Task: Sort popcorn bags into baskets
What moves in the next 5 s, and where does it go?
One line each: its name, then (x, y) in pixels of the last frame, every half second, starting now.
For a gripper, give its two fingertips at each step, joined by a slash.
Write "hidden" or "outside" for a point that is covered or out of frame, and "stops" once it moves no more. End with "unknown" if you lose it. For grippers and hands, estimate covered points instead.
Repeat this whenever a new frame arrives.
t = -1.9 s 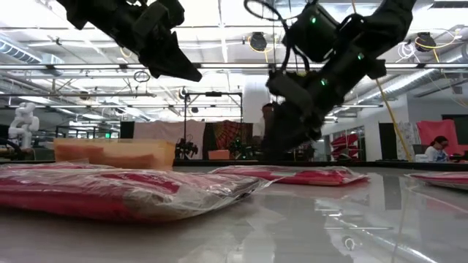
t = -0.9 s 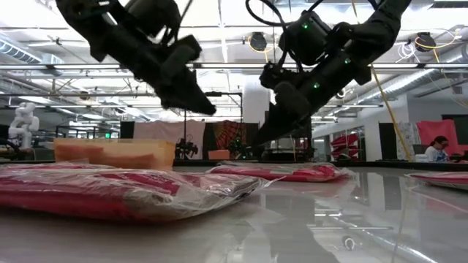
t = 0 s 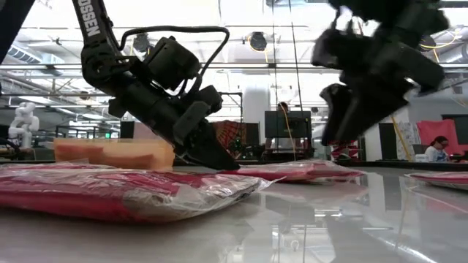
red popcorn bag: (291, 172) (281, 162) (272, 153) (263, 128) (253, 91) (244, 59) hidden hidden hidden (234, 18) (229, 79)
robot's left gripper: (231, 177)/(233, 176) (230, 178)/(231, 178) (229, 162)/(230, 161) (216, 63)/(215, 62) (219, 83)/(223, 78) (225, 78)/(232, 70) (230, 11)/outside outside outside (214, 23)/(214, 22) (210, 73)/(210, 72)
robot's right gripper: (338, 142)/(325, 143) (346, 167)/(322, 155) (312, 163)/(311, 162) (280, 91)/(280, 91) (275, 77)/(275, 77) (268, 5)/(268, 5) outside outside outside (265, 22)/(268, 29) (256, 57)/(263, 64)

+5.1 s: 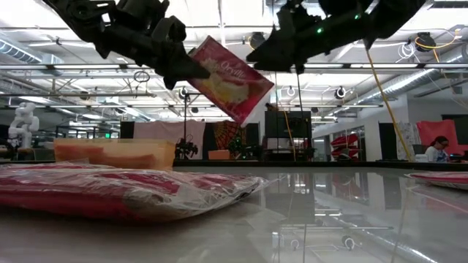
red popcorn bag: (230, 80) (230, 80) (239, 52) (236, 31) (226, 24) (207, 23) (175, 79) (156, 104) (140, 128) (133, 149) (133, 156)
robot's left gripper: (209, 76)/(209, 75) (209, 75)/(209, 73) (206, 81)/(211, 69) (210, 36)/(209, 22) (208, 19)/(207, 12) (199, 23)/(199, 20) (170, 72)/(170, 71) (147, 104)/(148, 103) (138, 117)/(140, 116) (128, 122)/(137, 118) (140, 117)/(148, 112)
robot's right gripper: (248, 61)/(255, 68) (241, 84)/(242, 84) (254, 59)/(254, 60) (248, 37)/(248, 38) (233, 28)/(233, 29) (233, 45)/(234, 48) (248, 84)/(252, 88) (262, 100)/(263, 103) (263, 100)/(265, 103) (263, 100)/(265, 103) (261, 97)/(262, 102)

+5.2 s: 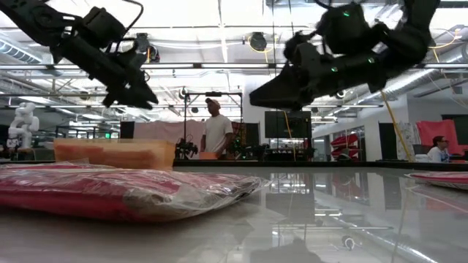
red popcorn bag: (448, 180) (448, 180) (448, 181) (448, 182) (413, 178) (369, 173) (368, 172) (366, 171) (339, 157) (309, 142) (296, 135)
robot's left gripper: (153, 108)/(158, 103) (165, 96)/(167, 91) (172, 77)/(174, 71) (172, 77)/(173, 72) (176, 69)/(177, 64) (191, 82)/(194, 77) (212, 87)/(215, 82) (211, 88)/(214, 83) (222, 103)/(229, 92) (253, 134)/(265, 115) (276, 115)/(278, 111)
robot's right gripper: (251, 98)/(251, 103) (316, 103)/(309, 117) (425, 140)/(412, 150) (429, 181)/(407, 187) (361, 172)/(361, 172) (308, 135)/(308, 135) (355, 154)/(354, 156) (350, 167)/(350, 167) (314, 130)/(314, 130) (300, 108)/(300, 108) (293, 89)/(293, 89)

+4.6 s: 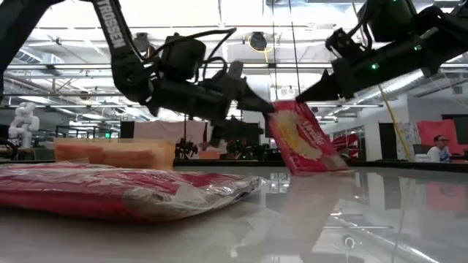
red popcorn bag: (303, 139) (294, 135) (260, 120) (245, 105) (237, 103) (234, 95) (224, 87) (188, 88) (135, 96) (109, 103) (101, 109)
robot's left gripper: (263, 130)/(273, 110) (276, 112)/(277, 111) (250, 96)/(250, 95) (239, 79)/(239, 78) (236, 87)/(236, 82) (210, 96)/(209, 88) (210, 95)/(210, 94) (181, 84)/(181, 83) (121, 89)/(122, 89) (102, 100)/(103, 99) (89, 107)/(91, 107)
robot's right gripper: (296, 100)/(296, 100) (292, 89)/(292, 89) (297, 92)/(299, 98) (274, 89)/(275, 97) (244, 97)/(244, 98) (240, 88)/(240, 89) (232, 85)/(232, 86) (231, 87)/(232, 92) (233, 97)/(234, 101) (236, 106)/(236, 110) (234, 105)/(234, 109)

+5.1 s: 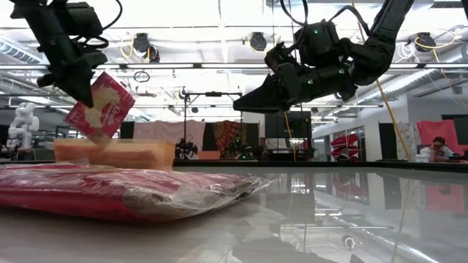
red popcorn bag: (99, 110) (95, 115) (93, 127) (92, 152) (94, 154) (95, 156) stops
robot's left gripper: (90, 107)/(91, 107) (86, 113)/(88, 112) (78, 118)/(84, 118) (73, 118)/(85, 118) (93, 129)/(100, 131) (95, 143)/(100, 145) (106, 141)/(112, 143) (127, 144)/(133, 145) (116, 147)/(122, 149) (127, 133)/(132, 132) (82, 142)/(85, 141)
robot's right gripper: (234, 105)/(234, 108) (234, 105)/(234, 108) (235, 106)/(234, 109) (235, 106)/(234, 109) (235, 106)/(235, 109) (235, 108)/(235, 112) (235, 108)/(235, 112) (235, 110)/(236, 113) (234, 108)/(235, 112) (235, 111)/(236, 115) (239, 120)/(239, 123)

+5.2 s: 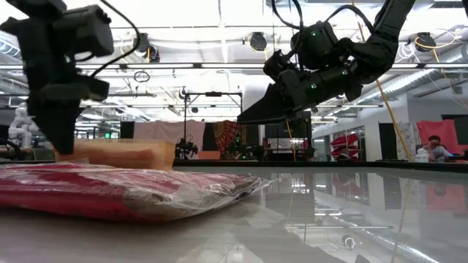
red popcorn bag: (53, 171) (56, 169) (129, 154) (168, 136) (184, 128) (195, 112) (200, 85) (195, 56) (178, 74) (157, 104) (144, 124)
robot's left gripper: (66, 153)/(70, 152) (64, 177)/(68, 176) (149, 131)/(149, 131) (173, 101)/(173, 101) (174, 99)/(174, 99) (170, 86)/(175, 80) (175, 74)/(178, 63) (181, 50)/(181, 39) (179, 47)/(179, 46) (150, 91)/(151, 91) (138, 112)/(140, 111)
robot's right gripper: (239, 120)/(239, 123) (238, 118)/(238, 121) (230, 102)/(234, 110) (211, 85)/(219, 100) (190, 121)/(196, 129) (209, 115)/(209, 116) (209, 75)/(209, 75) (206, 56)/(206, 57) (206, 75)/(207, 79) (210, 109)/(213, 114) (213, 117)/(214, 121)

